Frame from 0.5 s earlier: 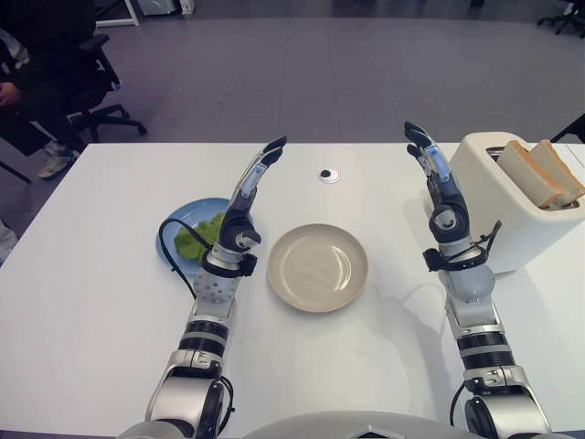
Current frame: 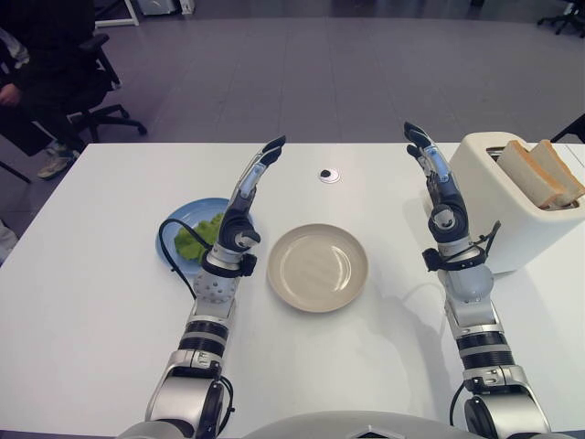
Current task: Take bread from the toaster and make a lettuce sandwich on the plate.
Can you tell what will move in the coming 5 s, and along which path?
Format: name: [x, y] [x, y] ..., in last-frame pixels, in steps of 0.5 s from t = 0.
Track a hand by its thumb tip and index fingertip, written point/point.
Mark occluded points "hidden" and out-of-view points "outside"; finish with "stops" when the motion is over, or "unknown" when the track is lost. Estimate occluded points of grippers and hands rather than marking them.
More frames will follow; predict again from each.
white bread slice: [547, 180] [547, 180] [547, 180] [556, 160] [567, 134] [497, 146] [336, 240] [311, 264] [305, 260] [315, 266] [315, 268]
green lettuce leaf: [207, 238] [207, 238] [207, 238] [207, 238] [207, 238] [208, 237] [212, 234] [230, 227] [274, 215] [318, 260] [316, 265]
left robot hand: [257, 241]/[284, 138] [254, 241]/[281, 137] [251, 240]/[277, 136] [242, 235]/[253, 147] [232, 229]/[224, 161] [224, 243]/[206, 199] [225, 253]/[217, 221] [229, 239]/[231, 218] [266, 233]/[269, 206] [311, 277]/[319, 252] [315, 290]/[328, 235]
right robot hand: [443, 219]/[406, 124] [497, 204]/[486, 147] [551, 189]/[567, 169] outside outside outside [351, 223]/[352, 208] [341, 242]/[343, 216] [405, 201]/[414, 127] [534, 162]/[572, 78] [523, 190]/[550, 158]

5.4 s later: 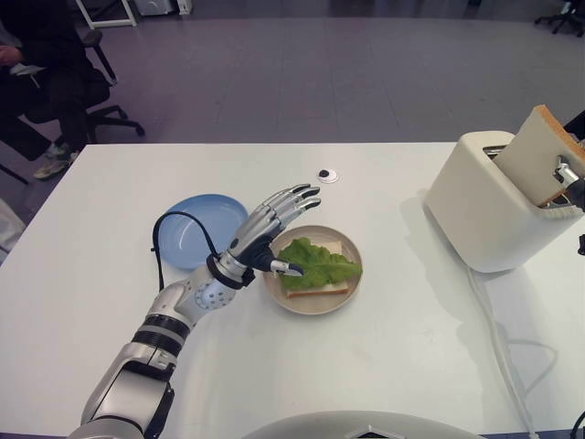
white bread slice: [315, 268] [315, 268] [315, 268] [312, 270] [311, 273] [309, 276] [309, 276] [322, 242] [322, 231] [323, 221] [324, 214]
white bread slice: [539, 159] [476, 144] [327, 247] [312, 256] [313, 258] [314, 260] [314, 260] [332, 229] [332, 218] [332, 207] [333, 200]
green lettuce leaf: [316, 265] [316, 265] [316, 266] [312, 268] [310, 270] [308, 273] [308, 273] [324, 239] [325, 227] [325, 216] [325, 209]
beige plate: [312, 270] [312, 270] [311, 270] [310, 271] [308, 274] [306, 276] [306, 276] [324, 241] [324, 229] [324, 218] [324, 211]
left robot hand: [302, 273]/[320, 200] [227, 262]/[261, 152] [205, 332]/[301, 228] [285, 322]/[326, 272] [287, 289]/[313, 253] [289, 256]/[300, 234] [261, 409]/[273, 405] [294, 299]/[296, 285] [272, 279]/[278, 226] [250, 259]/[260, 166] [237, 247]/[249, 131]
right robot hand: [558, 162]/[576, 142] [507, 145]/[524, 126] [340, 231]/[341, 212] [323, 234]/[323, 218] [338, 214]/[334, 200] [353, 194]/[345, 181] [377, 411]/[358, 408] [309, 316]/[300, 305] [375, 278]/[341, 236] [440, 241]/[382, 167] [480, 219]/[407, 125]

